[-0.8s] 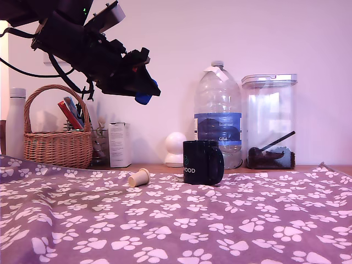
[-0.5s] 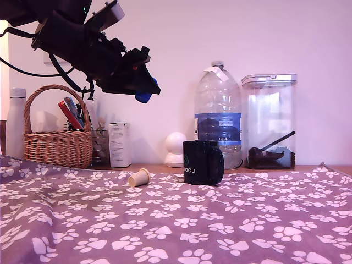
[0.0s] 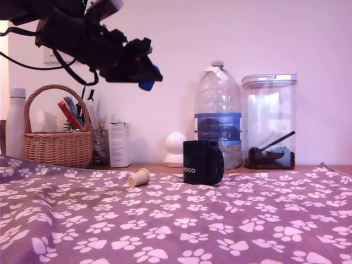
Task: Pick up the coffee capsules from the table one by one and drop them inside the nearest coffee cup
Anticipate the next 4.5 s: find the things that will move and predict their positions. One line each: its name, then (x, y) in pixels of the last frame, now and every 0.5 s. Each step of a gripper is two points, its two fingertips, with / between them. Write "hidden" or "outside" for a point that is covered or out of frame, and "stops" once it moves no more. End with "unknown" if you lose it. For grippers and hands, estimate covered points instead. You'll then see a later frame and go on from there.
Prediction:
blue coffee capsule: (149, 78) (168, 90) (187, 93) (197, 107) (198, 118) (197, 126) hidden hidden hidden hidden
black robot gripper: (162, 80)/(162, 77) (180, 93)/(181, 89) (197, 95)/(199, 92) (206, 111)/(209, 109) (206, 122)/(210, 120) (204, 130)/(208, 129) (197, 126)/(211, 125) (198, 121)/(207, 120) (189, 118)/(192, 117) (169, 115)/(172, 113)

